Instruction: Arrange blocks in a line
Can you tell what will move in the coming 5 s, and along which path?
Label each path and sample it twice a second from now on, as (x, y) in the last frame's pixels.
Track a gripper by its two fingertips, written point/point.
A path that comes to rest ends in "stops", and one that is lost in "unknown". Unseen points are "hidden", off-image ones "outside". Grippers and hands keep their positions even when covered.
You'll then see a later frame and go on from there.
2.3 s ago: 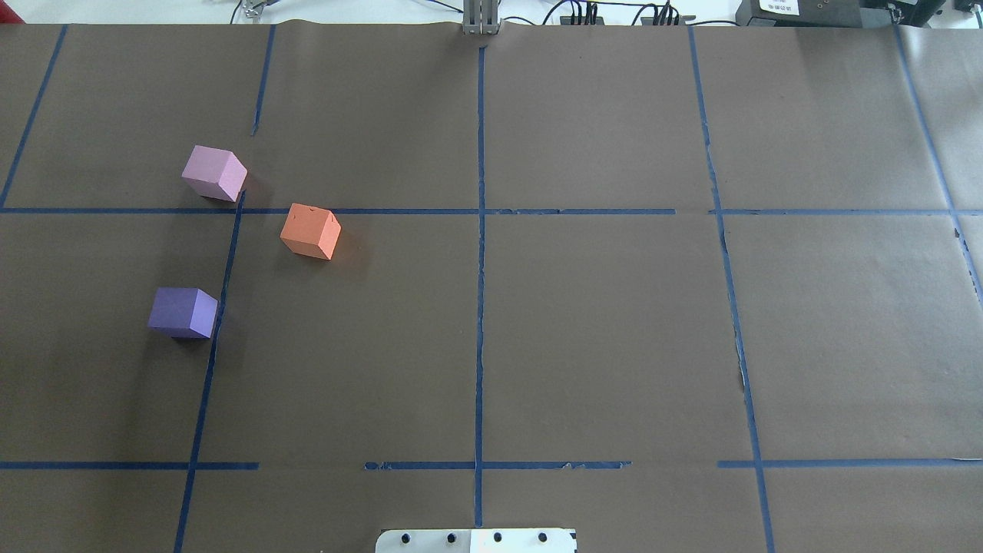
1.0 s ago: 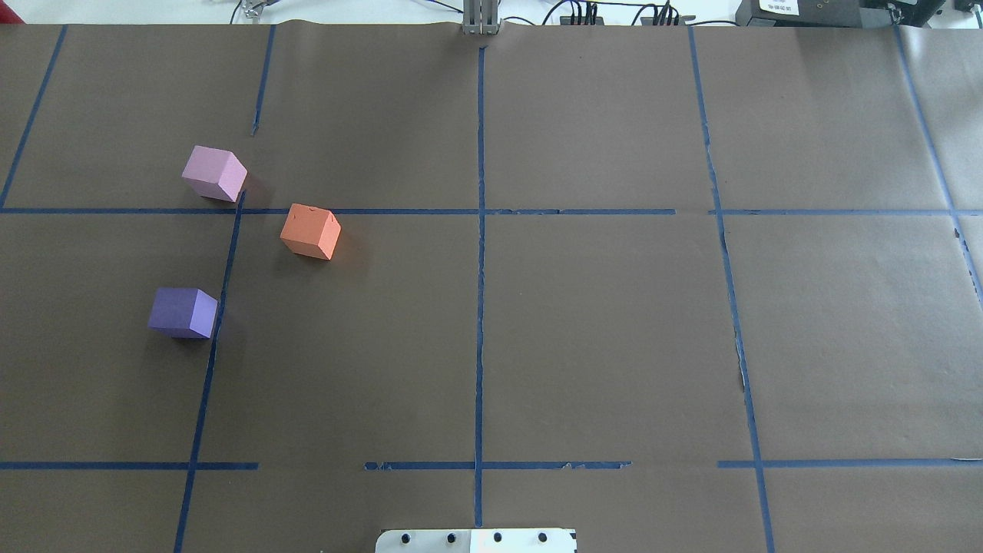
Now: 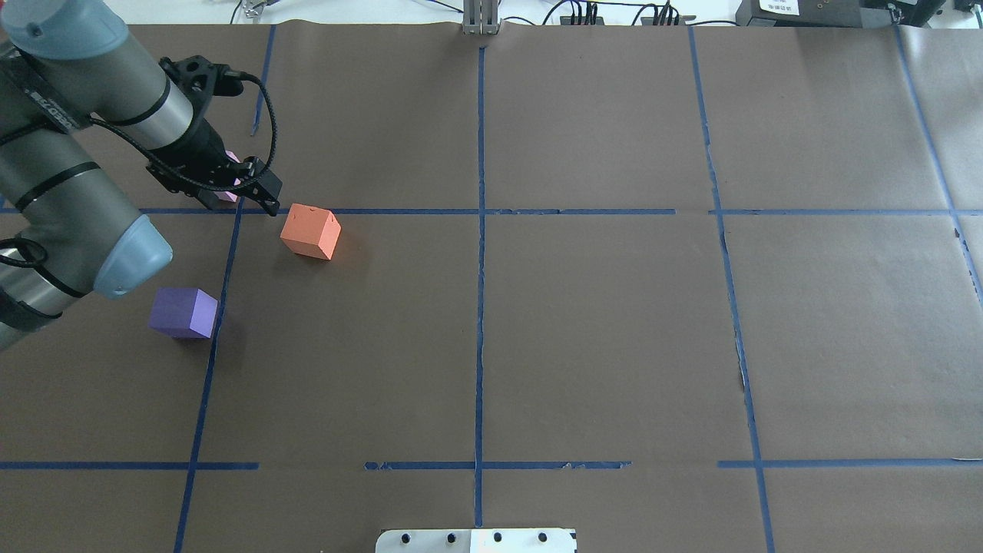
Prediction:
orange block: (310, 232) (310, 232) (310, 232) (310, 232) (310, 232) (310, 232) (307, 231) (265, 216) (222, 201) (180, 187) (135, 207)
robot's left gripper: (211, 202)/(268, 208) (247, 222)/(303, 226) (263, 222)/(318, 227) (265, 219)/(318, 226) (277, 230)/(329, 235) (284, 234)/(336, 239) (284, 232)/(335, 237) (292, 231)/(328, 234) (258, 191)/(293, 193) (166, 184)/(206, 189) (113, 211)/(152, 212)

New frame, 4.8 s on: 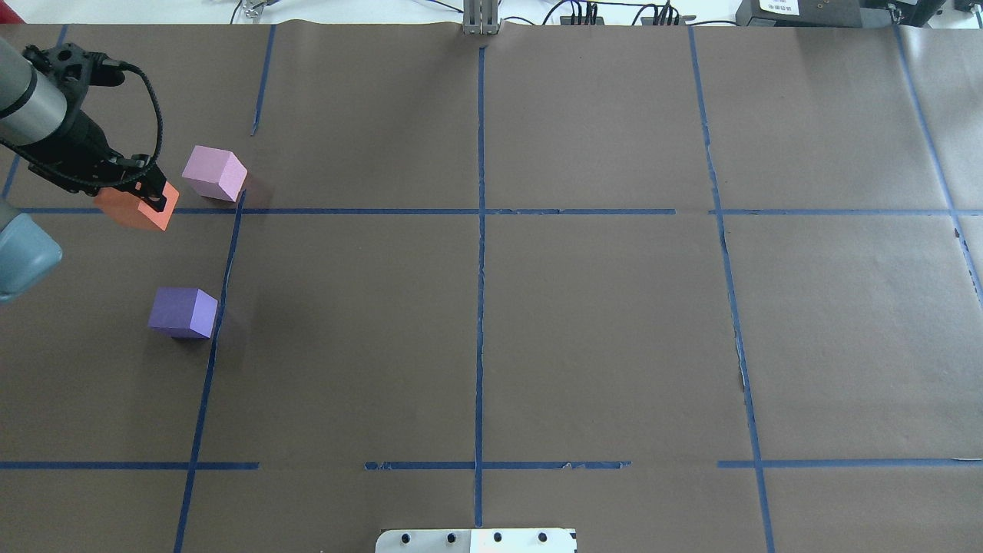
orange block: (137, 203) (138, 213) (170, 223) (194, 246) stops
robot's left gripper: (120, 202)/(159, 205) (123, 212)/(161, 210) (162, 234)/(197, 231) (177, 249)/(210, 248) (174, 252)/(207, 251) (175, 253)/(208, 252) (165, 248)/(217, 249) (154, 231)/(207, 232) (104, 189)/(160, 193) outside/(31, 137) outside

